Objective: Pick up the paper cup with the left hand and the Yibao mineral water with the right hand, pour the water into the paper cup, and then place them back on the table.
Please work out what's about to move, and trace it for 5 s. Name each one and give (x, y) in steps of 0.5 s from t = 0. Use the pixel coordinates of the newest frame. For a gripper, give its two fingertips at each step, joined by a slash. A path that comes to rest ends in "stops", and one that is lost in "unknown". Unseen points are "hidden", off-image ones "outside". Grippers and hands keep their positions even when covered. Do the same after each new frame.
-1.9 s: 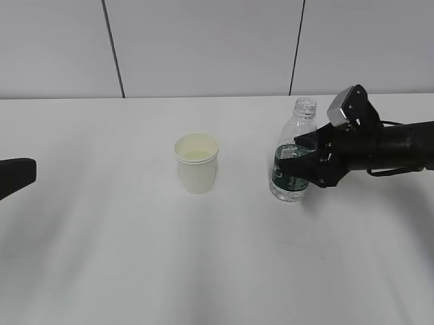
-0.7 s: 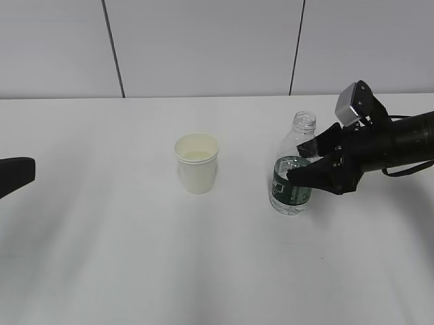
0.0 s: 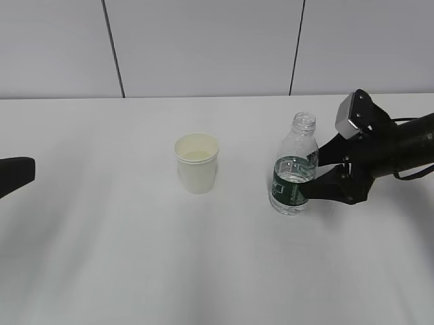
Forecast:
robot's left gripper: outside/(21, 161) outside/(19, 159) outside/(18, 158) outside/(17, 158) outside/(16, 157) outside/(13, 154) stops
robot's right gripper: (304, 193)/(310, 165) (339, 182)/(347, 156) (358, 163)/(375, 150) (389, 138)/(416, 134) (416, 145)/outside (431, 148)/outside outside outside outside outside outside

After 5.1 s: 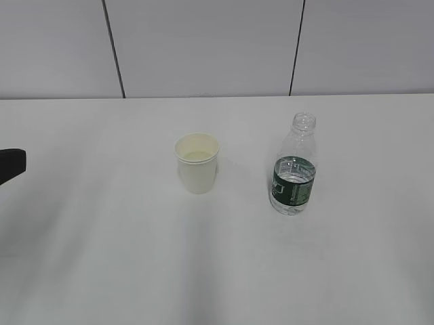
robot's left gripper: outside/(11, 152) outside/(12, 153) outside/(14, 155) outside/(15, 156) outside/(15, 156) outside/(12, 153) outside/(13, 153) outside/(14, 154) outside/(14, 127) outside/(18, 152) outside/(2, 143)

